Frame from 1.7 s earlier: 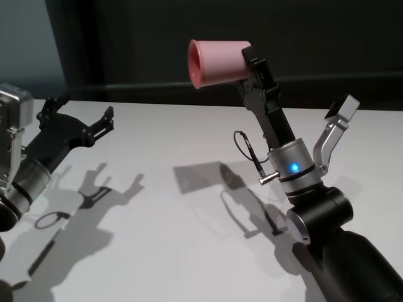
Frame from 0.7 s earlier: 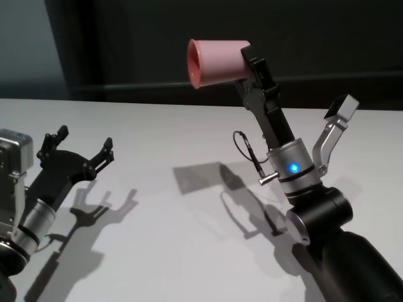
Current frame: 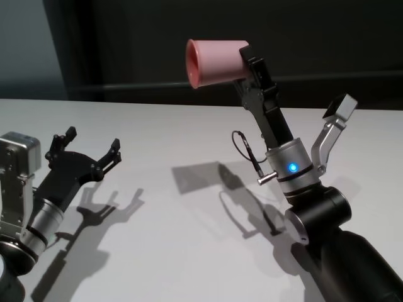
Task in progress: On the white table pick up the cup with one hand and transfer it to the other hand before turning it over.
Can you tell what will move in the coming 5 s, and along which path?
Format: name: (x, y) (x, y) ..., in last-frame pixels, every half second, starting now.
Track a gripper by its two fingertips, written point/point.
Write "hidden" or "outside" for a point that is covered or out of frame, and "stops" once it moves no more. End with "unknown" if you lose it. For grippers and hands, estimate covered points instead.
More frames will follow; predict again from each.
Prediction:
pink plastic cup: (217, 62) (218, 62) (220, 63) (222, 65) (220, 78) (211, 99) (210, 117) (208, 135) (204, 142) (200, 149) (193, 154)
robot's left gripper: (78, 122)/(119, 134) (92, 117)/(131, 130) stops
robot's right gripper: (241, 46)/(231, 59) (241, 46)/(231, 59) (241, 46)/(231, 59) (244, 47)/(237, 60) (234, 61)/(237, 69) (218, 84)/(234, 83) (209, 104)/(230, 98) (204, 121)/(226, 113) (200, 130)/(221, 121) (194, 136)/(215, 126) (186, 143)/(207, 131)

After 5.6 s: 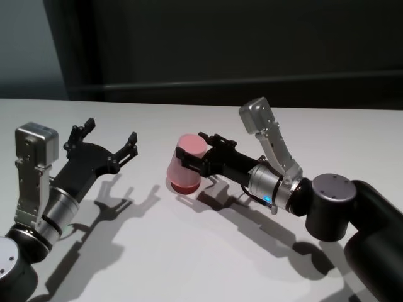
robot's right gripper: (178, 150)/(199, 137) (174, 156)/(199, 140) (179, 149)/(207, 133) (208, 132)/(239, 119) (241, 130)/(274, 120) (254, 136)/(288, 127) (253, 142)/(287, 133) stops

